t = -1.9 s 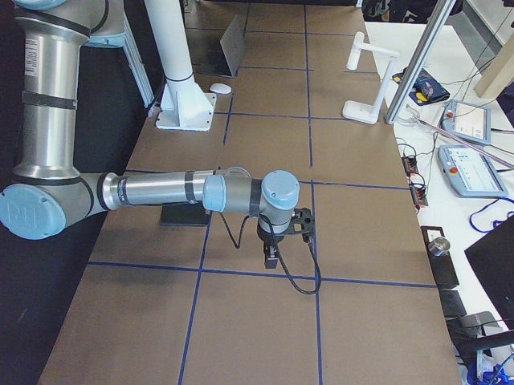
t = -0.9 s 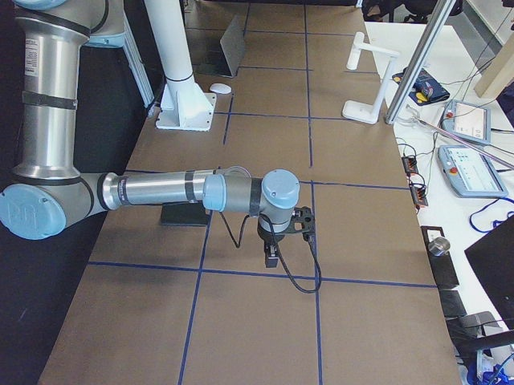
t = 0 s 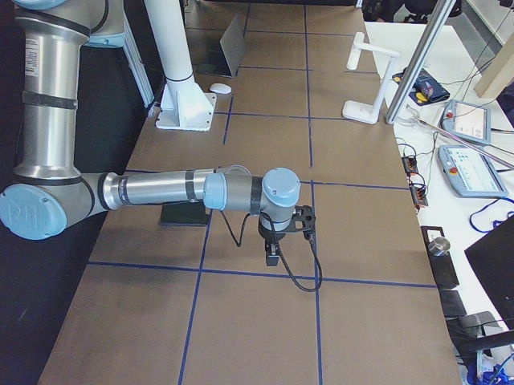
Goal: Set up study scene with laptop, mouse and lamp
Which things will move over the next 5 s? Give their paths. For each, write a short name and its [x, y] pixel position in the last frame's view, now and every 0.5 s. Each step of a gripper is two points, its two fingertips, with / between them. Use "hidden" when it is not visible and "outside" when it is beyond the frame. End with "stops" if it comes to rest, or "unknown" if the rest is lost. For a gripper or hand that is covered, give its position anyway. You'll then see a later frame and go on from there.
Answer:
robot's left gripper: outside outside/[276, 2] [266, 6]/[270, 10] [254, 10]/[261, 14] [241, 10]/[252, 14] [233, 15]/[246, 20] [226, 18]/[240, 24] [225, 20]/[239, 26] [223, 26]/[235, 31] [226, 30]/[233, 32] [242, 25]/[242, 25]

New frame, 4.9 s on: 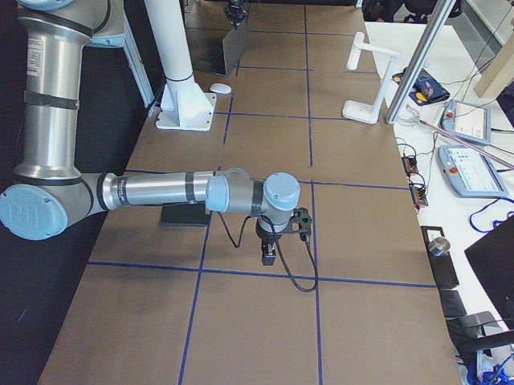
grey open laptop: [226, 51] [241, 46] [256, 49] [270, 58] [285, 74] [294, 91] [295, 105] [298, 110] [301, 110] [304, 109] [305, 108]
robot's left gripper: [236, 28]/[238, 28] [252, 18]/[253, 18] [266, 25]/[266, 25] [282, 35]/[282, 35] [299, 44]/[300, 44] [310, 59]/[311, 59] [314, 72]/[314, 72] [319, 77]/[320, 77] [320, 77]/[321, 77] [322, 76]/[323, 75] [320, 74]/[326, 73]

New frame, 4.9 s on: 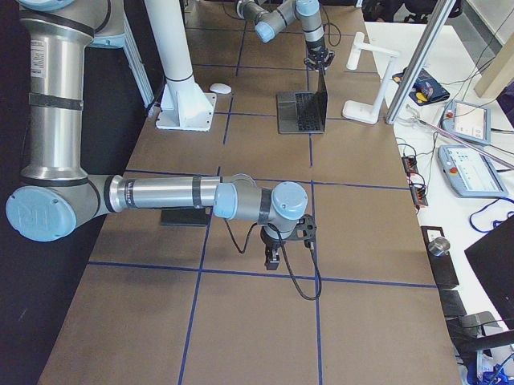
black mouse pad: [184, 211] [184, 211] [184, 211] [184, 211] [184, 211] [184, 211] [184, 211] [184, 211] [183, 210] [189, 204] [210, 187]
robot's left gripper: [322, 75]/[324, 74] [310, 68]/[326, 65] [294, 56]/[312, 54] [282, 51]/[297, 52] [263, 55]/[273, 60] [249, 62]/[254, 70] [241, 62]/[245, 70] stops
robot's right gripper: [267, 237]/[268, 264] [270, 231]/[271, 258] [273, 209]/[273, 235] [268, 187]/[266, 210] [247, 187]/[244, 208] [226, 193]/[222, 214] [213, 210]/[208, 231] [207, 211]/[201, 231] [205, 213]/[200, 229] [204, 215]/[204, 216] [217, 196]/[217, 196]

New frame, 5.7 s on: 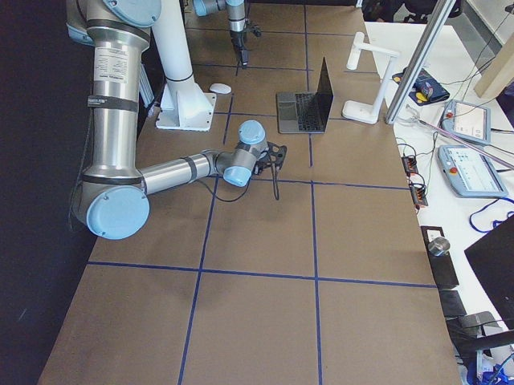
black mouse pad: [240, 161] [280, 151] [291, 150] [302, 150] stops
robot's left gripper: [240, 61]/[245, 69] [241, 61]/[246, 68] [242, 60]/[247, 68] [238, 61]/[243, 70] [234, 62]/[235, 72] [227, 67]/[225, 77] [227, 74]/[221, 83] [227, 78]/[220, 87] [226, 81]/[219, 89] stops
robot's right gripper: [264, 168]/[264, 168] [297, 160]/[297, 160] [315, 155]/[315, 156] [318, 153]/[318, 153] [319, 151]/[319, 151] [322, 147]/[318, 156] [329, 143]/[321, 160] stops

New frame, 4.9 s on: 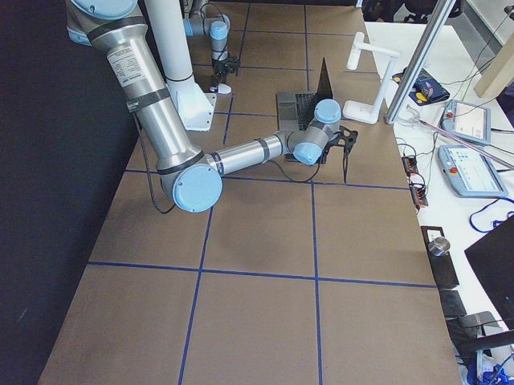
white computer mouse: [220, 88] [220, 88] [220, 88] [222, 87] [231, 87] [240, 88] [251, 97] [262, 109] [280, 123] [294, 135] [301, 142]
robot's left gripper: [225, 83]/[217, 91] [224, 83]/[217, 92] [224, 85]/[218, 91] [225, 84]/[220, 90] [231, 81]/[226, 87] [242, 85]/[238, 90] [253, 95]/[249, 101] [264, 108]/[262, 114] [283, 123]/[282, 130] [296, 134]/[296, 142] [301, 139]/[301, 147]
robot's right gripper: [332, 142]/[323, 160] [332, 139]/[323, 158] [332, 137]/[323, 156] [332, 137]/[323, 156] [332, 137]/[324, 156] [335, 142]/[326, 162] [333, 153]/[325, 174] [331, 160]/[323, 180] [330, 164]/[321, 184] [329, 166]/[321, 187] [329, 168]/[320, 189]

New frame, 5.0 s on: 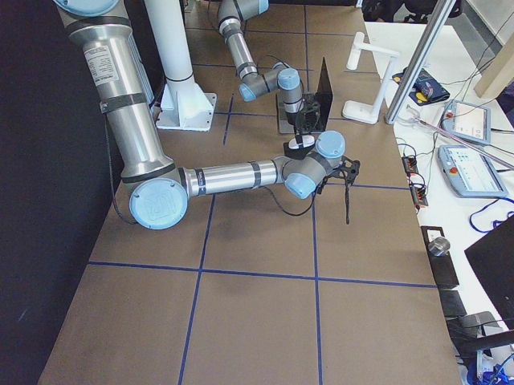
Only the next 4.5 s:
robot's left gripper: [301, 139]/[302, 147] [302, 141]/[302, 149] [298, 143]/[298, 152] [297, 141]/[296, 153] [298, 140]/[297, 152] [298, 129]/[297, 140] [296, 109]/[295, 118] [298, 86]/[296, 93] [305, 60]/[303, 66] [313, 26]/[310, 34]
robot's right gripper: [328, 168]/[320, 189] [327, 168]/[319, 188] [327, 167]/[319, 187] [327, 166]/[319, 187] [327, 166]/[319, 186] [332, 167]/[323, 188] [335, 168]/[326, 189] [335, 182]/[329, 206] [327, 219]/[329, 244] [318, 233]/[322, 259]

